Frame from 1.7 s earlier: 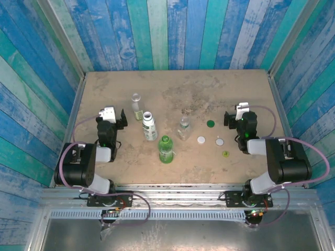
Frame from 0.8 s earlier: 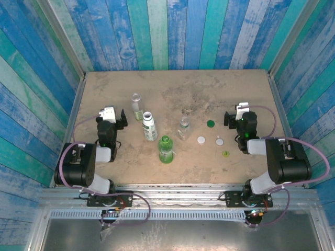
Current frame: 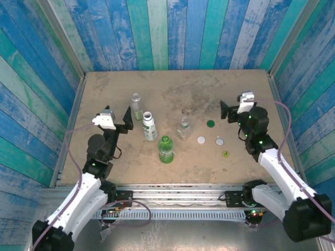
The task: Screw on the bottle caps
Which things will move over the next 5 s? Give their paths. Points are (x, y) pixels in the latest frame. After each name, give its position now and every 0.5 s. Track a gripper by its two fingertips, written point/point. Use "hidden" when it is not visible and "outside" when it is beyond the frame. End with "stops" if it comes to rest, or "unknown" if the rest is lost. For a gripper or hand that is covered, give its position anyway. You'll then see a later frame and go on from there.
green plastic bottle: (166, 150) (165, 150) (165, 149) (164, 149) (174, 142) (180, 143) (185, 146) stops
robot's left gripper: (109, 107)/(129, 108) (121, 114)/(139, 123) (127, 123)/(144, 135) (131, 125)/(147, 137) (145, 125)/(157, 138) (172, 138)/(181, 155) (177, 136)/(186, 153) (182, 135)/(189, 147) stops
robot's right gripper: (222, 102)/(242, 98) (170, 137)/(178, 119) (164, 144)/(167, 133) (164, 141)/(165, 136) (174, 135)/(176, 130) (187, 136)/(190, 131) (186, 137)/(188, 133) (185, 136)/(187, 132) (184, 139)/(190, 129) (212, 128)/(226, 124) (221, 141)/(235, 142)

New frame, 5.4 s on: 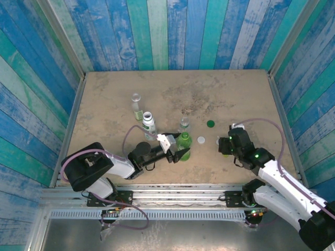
yellow-green bottle cap: (226, 154) (226, 154) (226, 154) (226, 154) hidden hidden hidden hidden hidden (187, 133) (186, 134)
robot's right gripper: (220, 140)/(234, 141) (219, 140)/(233, 141) (219, 140)/(233, 141) (223, 144)/(235, 146) (222, 152)/(231, 153) (222, 152)/(227, 153) (221, 150)/(226, 150) (214, 139)/(219, 138) (198, 132)/(203, 130) (184, 132)/(188, 129) (183, 134)/(187, 131)

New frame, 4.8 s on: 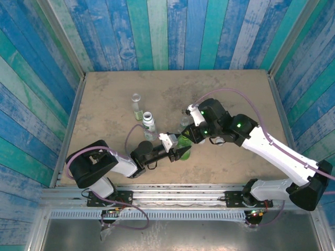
robot's right gripper: (183, 133)/(187, 131) (183, 135)/(187, 132) (182, 135)/(186, 132) (183, 136)/(187, 132) (182, 135)/(186, 131) (180, 137)/(188, 131) (186, 132)/(190, 129) (187, 131)/(188, 131) (185, 141)/(187, 140) (185, 131)/(188, 129) (188, 141)/(189, 141)

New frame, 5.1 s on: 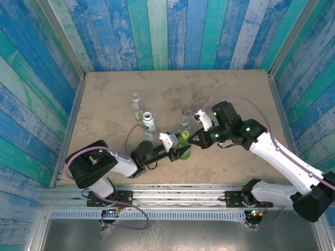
green plastic bottle: (185, 146) (185, 146) (185, 146) (185, 146) (184, 146) (177, 144) (173, 143) (172, 143) (171, 142) (169, 143) (169, 145)
yellow-green bottle cap: (185, 134) (186, 135) (186, 135) (186, 135) (185, 134) (184, 136) (185, 138) (183, 138) (184, 136) (181, 137) (180, 139)
robot's left gripper: (184, 136)/(190, 146) (184, 136)/(190, 146) (184, 136)/(190, 146) (184, 136)/(190, 146) (184, 136)/(190, 146) (178, 135)/(184, 146) (178, 136)/(183, 147) (179, 137)/(184, 148) (176, 132)/(182, 143) (175, 134)/(181, 145) (176, 135)/(182, 147)
robot's right gripper: (188, 141)/(189, 140) (183, 131)/(185, 130) (188, 139)/(190, 138) (185, 132)/(187, 131) (187, 141)/(189, 140) (194, 140)/(197, 127) (183, 145)/(181, 135) (183, 142)/(182, 137) (180, 134)/(183, 131) (186, 145)/(187, 131) (182, 142)/(181, 136)

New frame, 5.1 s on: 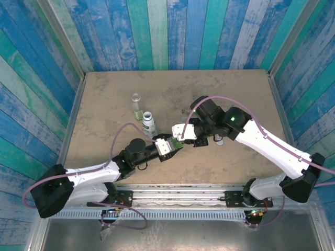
robot's right gripper: (182, 142)/(181, 136) (179, 136)/(183, 133) (185, 144)/(185, 132) (182, 143)/(180, 135) (179, 138)/(181, 133) (179, 134)/(184, 129) (183, 142)/(181, 129) (181, 141)/(179, 134) (178, 137)/(180, 132) (179, 140)/(183, 130) (180, 141)/(178, 132)

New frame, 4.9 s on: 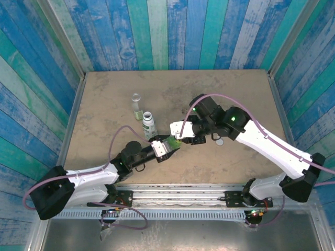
green plastic bottle: (166, 145) (166, 146) (166, 146) (165, 144) (165, 145) (164, 146) (164, 146) (164, 145) (167, 145) (175, 145) (182, 145)
yellow-green bottle cap: (178, 139) (178, 141) (178, 139) (178, 137) (178, 138) (177, 139) (177, 140) (177, 139) (179, 138) (183, 137) (188, 135)
robot's left gripper: (173, 136)/(179, 148) (173, 137)/(178, 149) (173, 137)/(178, 149) (171, 135)/(177, 146) (172, 136)/(178, 147) (171, 136)/(177, 148) (171, 136)/(177, 148) (170, 137)/(176, 148) (169, 134)/(176, 145) (171, 134)/(177, 145) (170, 130)/(179, 149)
robot's right gripper: (180, 140)/(178, 130) (181, 145)/(178, 137) (180, 143)/(178, 137) (175, 138)/(179, 133) (181, 142)/(179, 131) (180, 143)/(178, 135) (177, 143)/(176, 136) (173, 140)/(176, 136) (174, 139)/(181, 125) (170, 139)/(173, 130) (175, 137)/(177, 131)

